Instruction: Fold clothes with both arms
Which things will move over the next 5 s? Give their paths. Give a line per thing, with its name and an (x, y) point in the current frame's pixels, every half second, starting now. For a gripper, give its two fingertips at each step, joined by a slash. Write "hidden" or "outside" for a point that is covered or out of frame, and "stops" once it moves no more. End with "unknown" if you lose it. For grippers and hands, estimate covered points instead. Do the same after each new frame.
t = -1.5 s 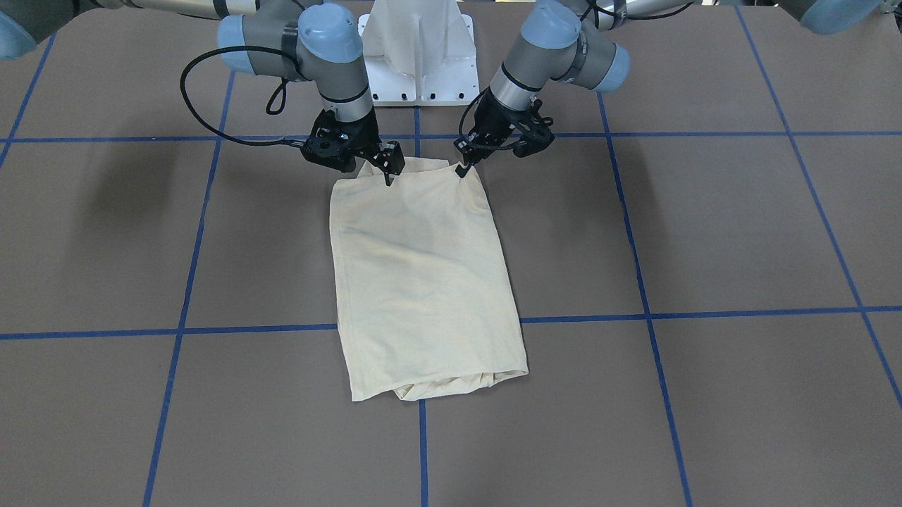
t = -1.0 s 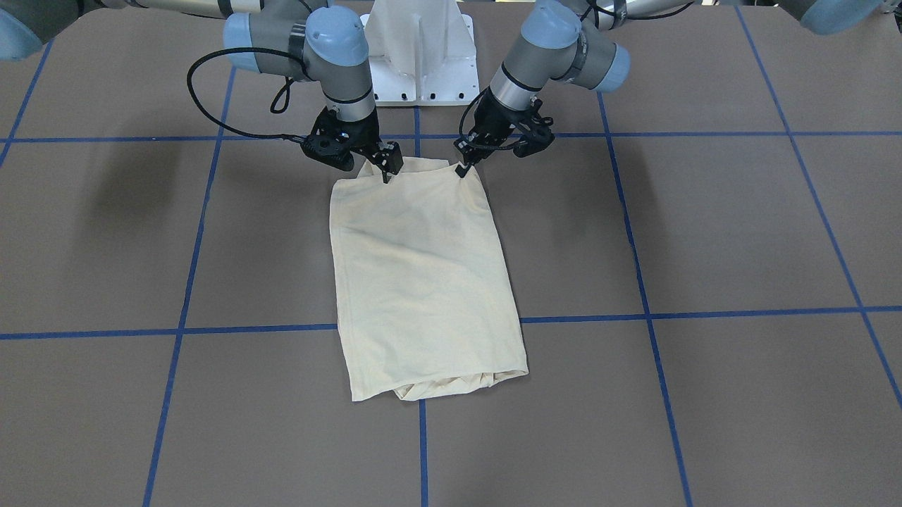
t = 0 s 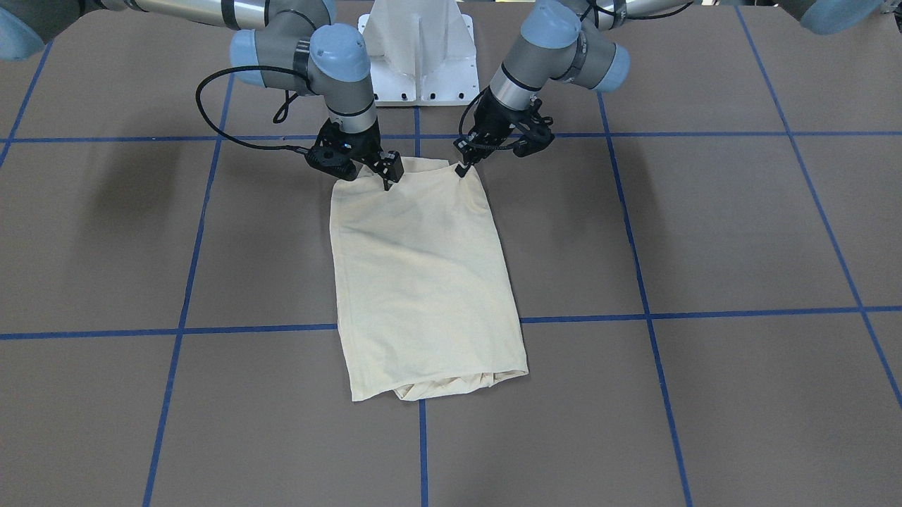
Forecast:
cream folded garment: (423, 280) (422, 279) (421, 277) (420, 270) (418, 263) (415, 252) (413, 248) (413, 258) (414, 273) (415, 288) (417, 296)
robot's left gripper: (460, 175)/(459, 175) (460, 175)/(459, 175) (460, 174)/(459, 175) (460, 174)/(459, 175) (458, 168)/(457, 168) (451, 148)/(450, 148) (447, 138)/(445, 138) (452, 174)/(450, 174) (466, 230)/(465, 231) (470, 255)/(469, 255) (469, 284)/(467, 284)
robot's right gripper: (387, 187)/(348, 172) (386, 186)/(354, 173) (384, 183)/(361, 175) (375, 177)/(374, 177) (377, 166)/(376, 166) (380, 140)/(379, 139) (378, 146)/(377, 145) (365, 176)/(363, 176) (367, 225)/(365, 224) (370, 281)/(368, 280) (378, 294)/(376, 294)

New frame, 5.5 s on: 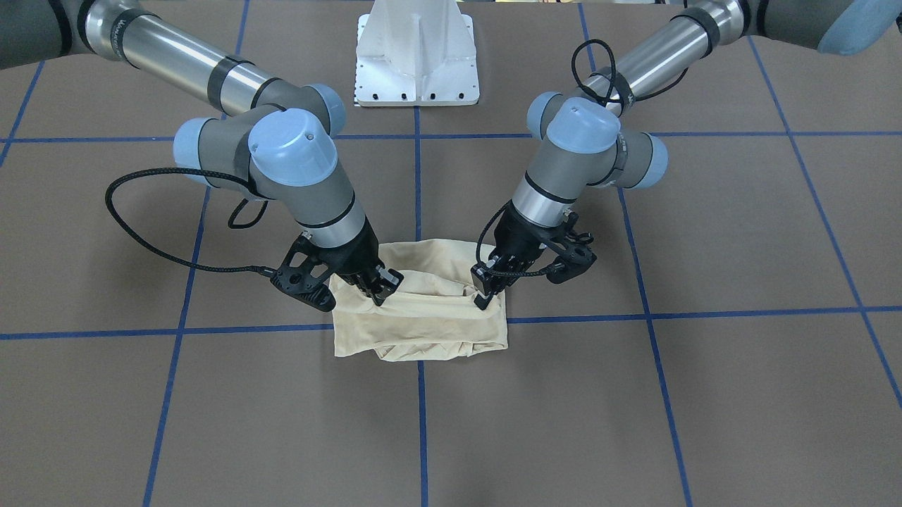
robot's left gripper: (481, 306)/(480, 306) (479, 314)/(478, 315) (479, 315)/(478, 315) (482, 315)/(478, 317) (499, 303)/(466, 316) (544, 283)/(508, 293) (606, 260)/(571, 265) (625, 253)/(590, 257) (630, 251)/(595, 255) (632, 253)/(597, 257) (639, 254)/(604, 259)
robot's right gripper: (380, 301)/(378, 300) (383, 311)/(381, 310) (380, 319)/(378, 318) (380, 321)/(377, 319) (400, 328)/(362, 311) (426, 301)/(379, 287) (444, 272)/(394, 272) (436, 284)/(386, 289) (439, 314)/(387, 318) (428, 361)/(374, 363) (419, 382)/(362, 384)

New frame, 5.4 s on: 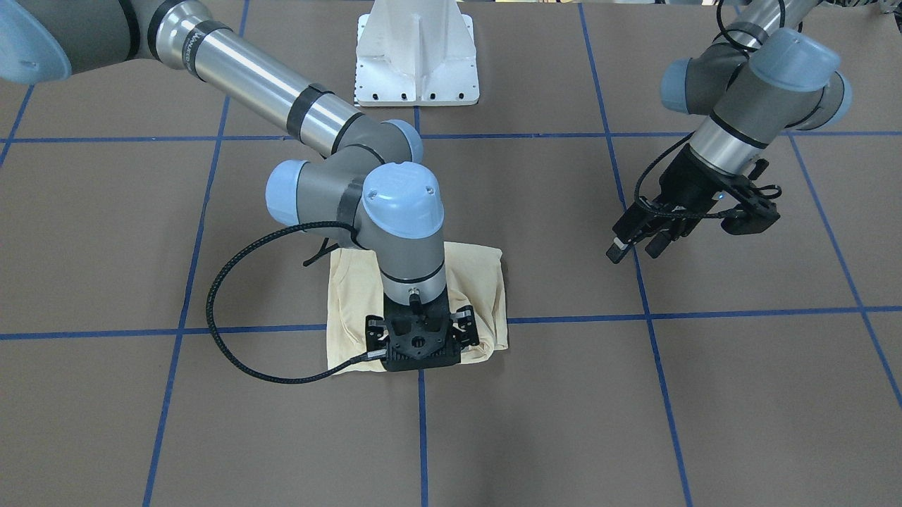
robot's left gripper: (648, 256)/(612, 260) (649, 255)/(613, 259) (649, 254)/(613, 258) (650, 255)/(615, 259) (652, 257)/(616, 261) (656, 258)/(620, 263) (684, 263)/(645, 264) (777, 248)/(732, 241) (873, 248)/(823, 244) outside/(876, 244) outside/(892, 231)
robot's right gripper: (453, 360)/(395, 366) (457, 309)/(402, 314) (444, 321)/(393, 325) (442, 349)/(389, 353) (449, 370)/(396, 376) (446, 373)/(393, 378) (461, 370)/(403, 375) (408, 346)/(342, 348) (240, 304)/(172, 307) (136, 291)/(68, 290) (11, 280)/outside

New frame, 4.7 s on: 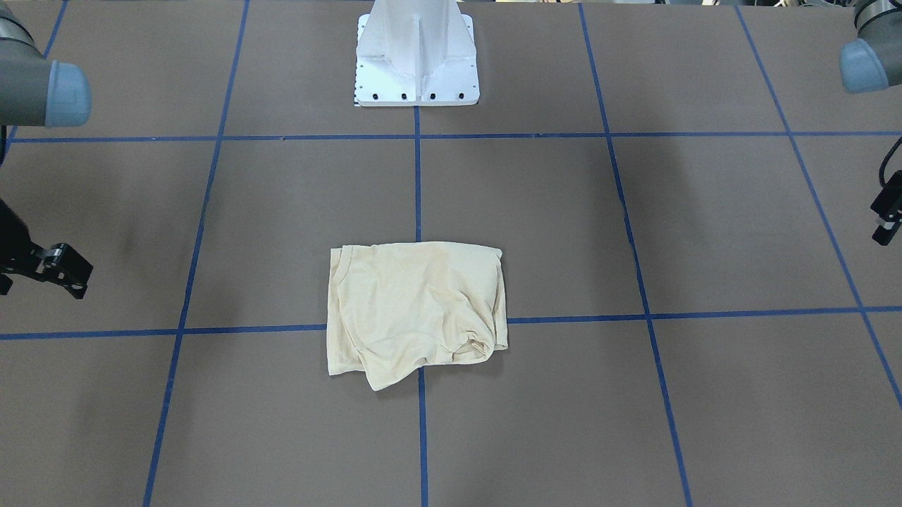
robot's left gripper: outside/(881, 244) outside outside outside stops
robot's right gripper: (86, 292)/(17, 288) outside outside outside outside outside outside stops

